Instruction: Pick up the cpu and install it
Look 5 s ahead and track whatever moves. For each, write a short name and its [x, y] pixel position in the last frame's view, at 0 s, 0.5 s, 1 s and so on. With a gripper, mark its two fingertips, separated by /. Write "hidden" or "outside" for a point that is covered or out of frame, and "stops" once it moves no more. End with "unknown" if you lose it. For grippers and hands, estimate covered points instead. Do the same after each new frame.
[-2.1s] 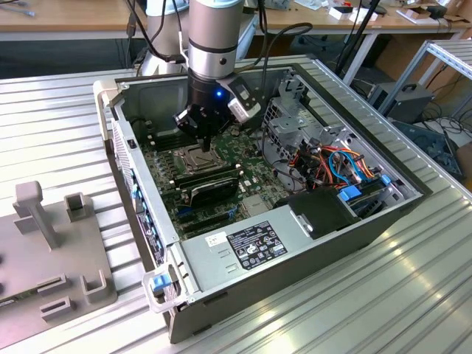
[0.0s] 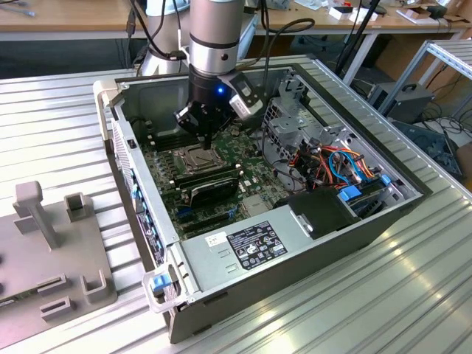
gripper: [207, 146]/[206, 146] [208, 149]/[208, 149] [210, 152]/[210, 152] [212, 155]/[212, 155] [212, 155]/[212, 155] [212, 155]/[212, 155] [211, 156]/[211, 156] [210, 156]/[210, 156] [209, 156]/[209, 156] [207, 157]/[207, 157] [204, 158]/[204, 158]

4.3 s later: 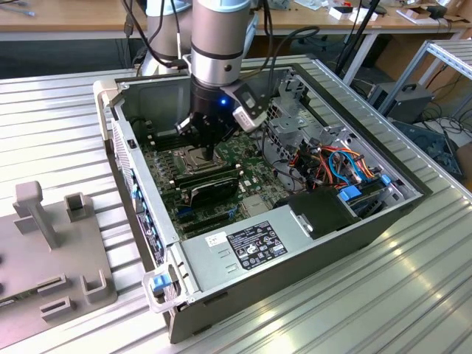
gripper: [208, 156]/[208, 157] [205, 157]/[205, 158] [202, 158]/[202, 159] [202, 158]/[202, 159] [202, 159]/[202, 159] [202, 159]/[202, 159] [201, 159]/[201, 159] stops

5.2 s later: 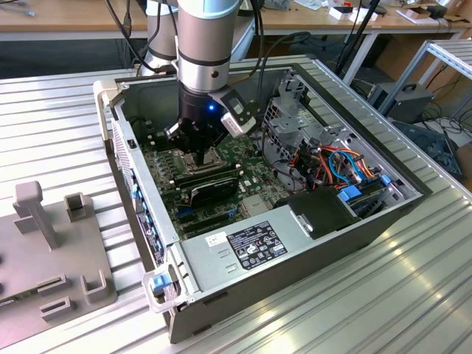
gripper: [199, 161]/[199, 161] [198, 163]/[198, 163] [198, 164]/[198, 164] [197, 164]/[197, 164] [195, 166]/[195, 166] [195, 166]/[194, 166] [194, 166]/[193, 167] [192, 168]/[192, 168] stops

